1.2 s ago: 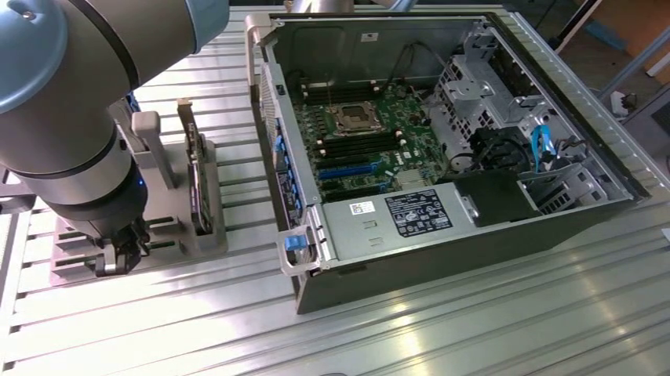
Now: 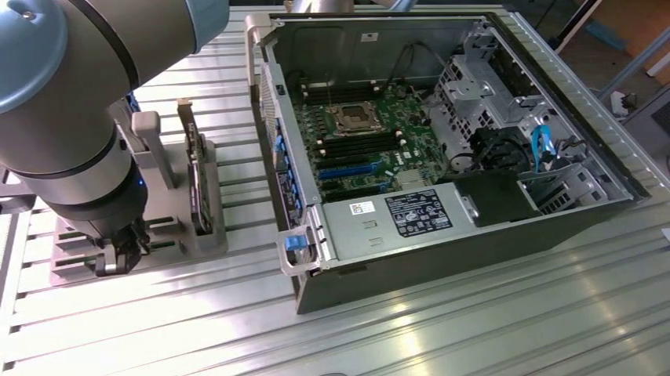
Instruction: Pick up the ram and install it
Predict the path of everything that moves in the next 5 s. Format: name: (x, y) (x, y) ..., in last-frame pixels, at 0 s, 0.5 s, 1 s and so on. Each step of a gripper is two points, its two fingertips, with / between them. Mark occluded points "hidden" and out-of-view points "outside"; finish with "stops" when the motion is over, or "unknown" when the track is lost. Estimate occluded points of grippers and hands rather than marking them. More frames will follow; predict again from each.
green RAM stick: (115, 254) (115, 254) (115, 254) (115, 254) (114, 253) (113, 251) (111, 250) (110, 249) (108, 247) (106, 244) (104, 242)
black robot gripper: (137, 257)/(135, 243) (136, 253)/(136, 246) (136, 251)/(136, 248) (136, 251)/(136, 249) (135, 249)/(135, 247) (133, 248)/(133, 246) (132, 247)/(132, 245) (130, 246)/(130, 244) (128, 243)/(128, 241) (126, 241)/(126, 239) (124, 239)/(124, 236)

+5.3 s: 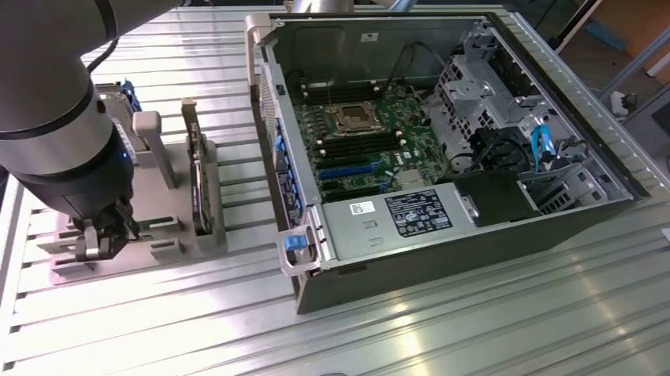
green RAM stick: (103, 240) (99, 237) (96, 234) (92, 230) (87, 226) (82, 222) (77, 217) (72, 212) (68, 207) (64, 202) (59, 197)
black robot gripper: (122, 237)/(122, 235) (119, 234)/(119, 232) (115, 231)/(115, 229) (111, 227)/(111, 225) (107, 222)/(107, 220) (102, 219)/(102, 217) (98, 214)/(98, 212) (93, 209)/(93, 207) (89, 204)/(89, 202) (86, 198)/(86, 196) (82, 193)/(82, 191)

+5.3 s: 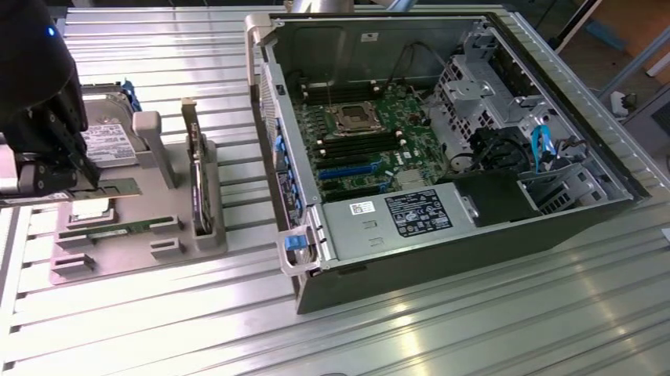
green RAM stick: (57, 194) (51, 188) (46, 183) (41, 177) (39, 174) (40, 174) (47, 173) (59, 171) (74, 169) (86, 167) (104, 165)
black robot gripper: (80, 190)/(80, 188) (75, 184)/(75, 182) (70, 178)/(70, 176) (66, 173)/(66, 170) (64, 170)/(64, 167) (65, 170)/(65, 167) (72, 169)/(72, 166) (87, 167)/(87, 163) (105, 164)/(105, 161) (120, 163)/(120, 160) (137, 161)/(137, 158)

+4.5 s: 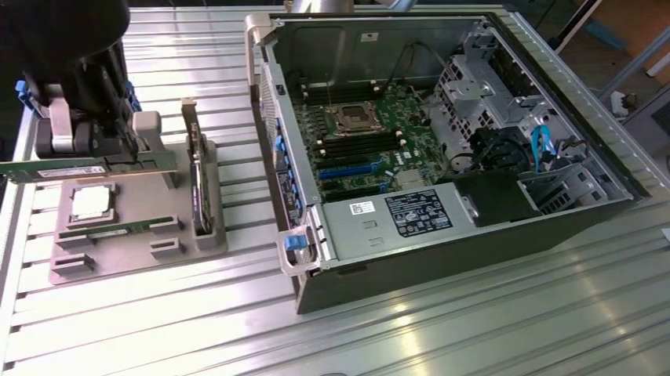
green RAM stick: (86, 167) (104, 165) (120, 162) (135, 161) (149, 159) (164, 158) (179, 156) (195, 154) (209, 152) (216, 151) (233, 149)
black robot gripper: (120, 163)/(120, 160) (137, 161)/(137, 158) (155, 159)/(155, 156) (169, 157)/(169, 154) (183, 155)/(183, 152) (198, 153)/(198, 150) (213, 152)/(213, 148) (228, 150)/(228, 147) (241, 148)/(241, 145) (249, 147)/(249, 144) (266, 145)/(266, 142)

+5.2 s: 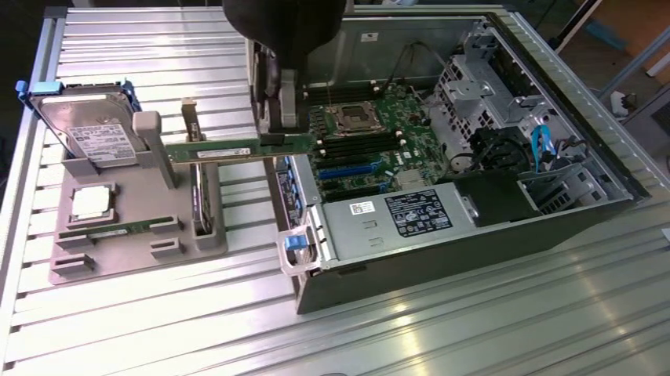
green RAM stick: (240, 148) (252, 147) (263, 146) (278, 145) (296, 142) (313, 140) (329, 139) (344, 137) (355, 135) (370, 133) (382, 132)
black robot gripper: (272, 144)/(272, 141) (285, 143)/(285, 139) (296, 141)/(296, 138) (311, 140)/(311, 136) (329, 138)/(329, 134) (346, 135)/(346, 132) (362, 133)/(362, 130) (375, 132)/(375, 129) (387, 131)/(387, 128) (401, 129)/(401, 126) (414, 128)/(414, 125)

